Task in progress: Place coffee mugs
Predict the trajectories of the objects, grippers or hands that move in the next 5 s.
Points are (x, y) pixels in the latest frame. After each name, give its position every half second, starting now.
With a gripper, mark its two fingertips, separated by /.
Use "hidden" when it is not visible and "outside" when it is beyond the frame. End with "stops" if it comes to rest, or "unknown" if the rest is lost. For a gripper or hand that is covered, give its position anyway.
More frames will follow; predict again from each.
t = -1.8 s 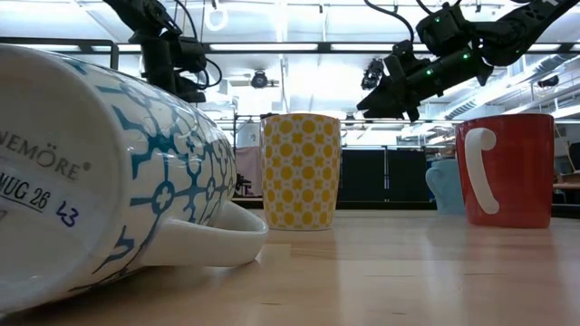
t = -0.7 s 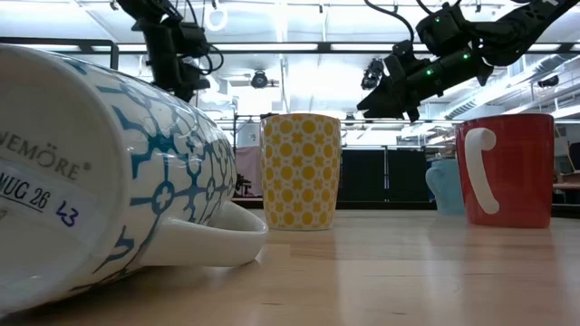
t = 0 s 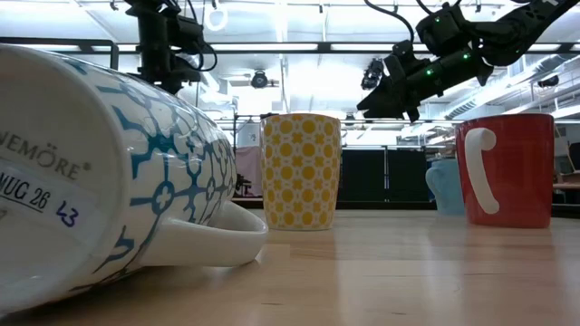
robot's left gripper: (156, 118)/(164, 118) (151, 118)/(166, 118) (153, 131)/(170, 132) (153, 137)/(170, 139) (156, 137)/(167, 138) (158, 137)/(168, 138) (156, 137)/(167, 138) (158, 137)/(169, 137) (158, 125)/(168, 124) (165, 92)/(175, 90) (203, 62)/(210, 55)

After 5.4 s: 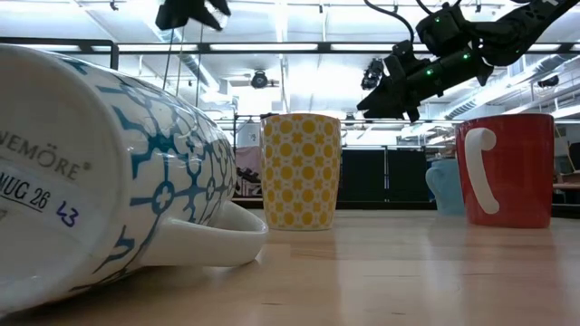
yellow dotted mug: (301, 171) (301, 171) (301, 171) (296, 172) (284, 173) (272, 174) (269, 158) (278, 118) (242, 78) (188, 77) (129, 105)
robot's left gripper: (222, 27)/(229, 14) (240, 33)/(249, 17) (252, 104)/(265, 93) (255, 137)/(268, 130) (254, 156)/(262, 152) (261, 158)/(261, 158) (264, 138)/(264, 138) (274, 103)/(274, 103) (242, 62)/(242, 62) (168, 68)/(169, 67) (124, 97)/(124, 96)

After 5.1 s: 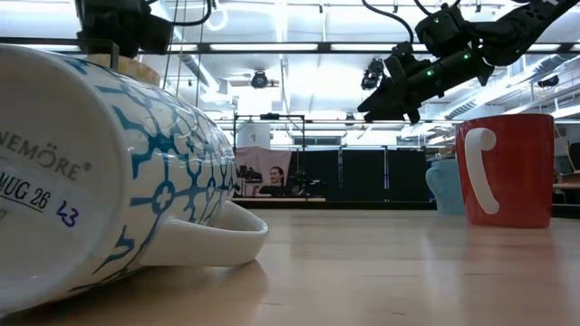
yellow dotted mug: (117, 110) (102, 110) (101, 114) hidden hidden hidden hidden hidden hidden hidden hidden
robot's left gripper: (123, 103)/(123, 102) (106, 106)/(106, 105) (109, 106)/(109, 105) (108, 114)/(108, 113) (106, 118)/(106, 116) (106, 120)/(107, 114) (113, 92)/(113, 84) (193, 4)/outside outside outside (191, 71)/(174, 32)
robot's right gripper: (358, 110)/(364, 118) (358, 110)/(364, 118) (358, 110)/(364, 118) (358, 110)/(364, 118) (358, 110)/(364, 118) (358, 110)/(364, 118) (358, 110)/(364, 118) (358, 110)/(364, 118) (358, 112)/(365, 120) (359, 124)/(365, 132) (359, 125)/(365, 132)

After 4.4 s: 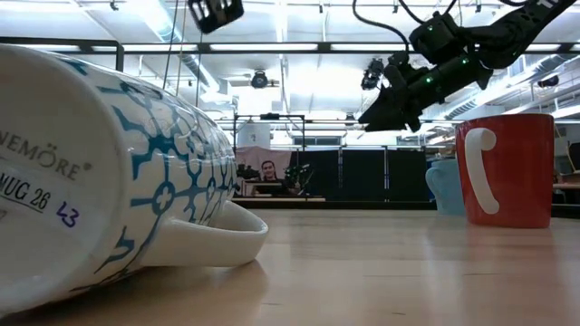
white mug with blue floral pattern: (105, 177) (105, 177) (105, 177) (105, 176) (106, 175) (109, 174) (113, 171) (116, 167) (116, 172) (108, 175) (104, 167)
robot's left gripper: outside (196, 59)/(180, 20) (171, 100)/(153, 63) (155, 118)/(133, 77) (153, 121)/(127, 76) (164, 115)/(140, 81) (169, 98)/(162, 87) (164, 94)/(163, 92) (181, 113)/(154, 80) (188, 110)/(158, 75) (218, 58)/(201, 26)
robot's right gripper: (359, 122)/(365, 130) (359, 125)/(365, 133) (359, 125)/(365, 132) (359, 125)/(365, 133) (359, 126)/(366, 134) (360, 127)/(366, 134) (360, 127)/(366, 134) (360, 127)/(366, 134) (360, 127)/(366, 134) (360, 127)/(366, 135) (347, 85)/(346, 98)

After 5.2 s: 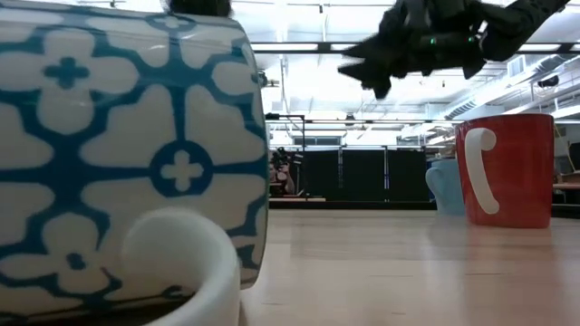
white mug with blue floral pattern: (104, 167) (104, 167) (104, 167) (104, 167) (106, 167) (159, 173) (201, 127) (236, 67) (274, 55) (316, 115) (348, 158)
robot's left gripper: (209, 25)/outside outside outside outside outside outside (59, 122)/(14, 89) (18, 17)/outside outside (239, 22)/(236, 16) (247, 43)/(247, 40)
robot's right gripper: (343, 51)/(338, 67) outside outside (324, 54)/(294, 69) (254, 122)/(228, 115) (241, 107)/(210, 103) (233, 108)/(217, 106) (241, 61)/(239, 63) (289, 63)/(290, 66) (346, 135)/(348, 137) (360, 160)/(362, 161)

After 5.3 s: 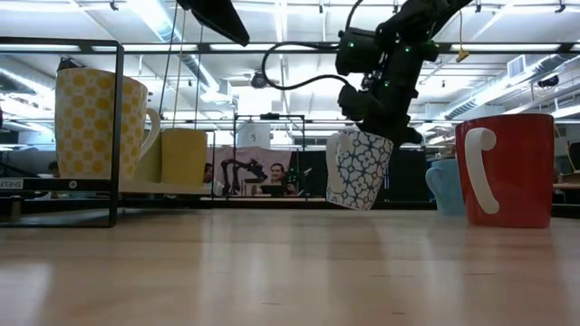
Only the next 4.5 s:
white mug with blue floral pattern: (359, 169) (357, 179) (346, 178) (327, 177) (305, 176) (286, 175) stops
robot's left gripper: (247, 44)/(247, 41) (247, 44)/(247, 41) (247, 44)/(247, 41) (247, 44)/(247, 41) (247, 45)/(247, 40) (244, 46)/(250, 38) (251, 40)/(261, 27) (273, 15)/outside (293, 41)/(307, 22) (240, 101)/(260, 89)
robot's right gripper: (367, 172)/(370, 173) (364, 170)/(369, 173) (361, 164)/(372, 172) (346, 139)/(356, 154) (303, 86)/(310, 109) (297, 47)/(294, 72) (298, 82)/(297, 99) (309, 93)/(307, 108) (312, 99)/(310, 112) (319, 113)/(317, 125)

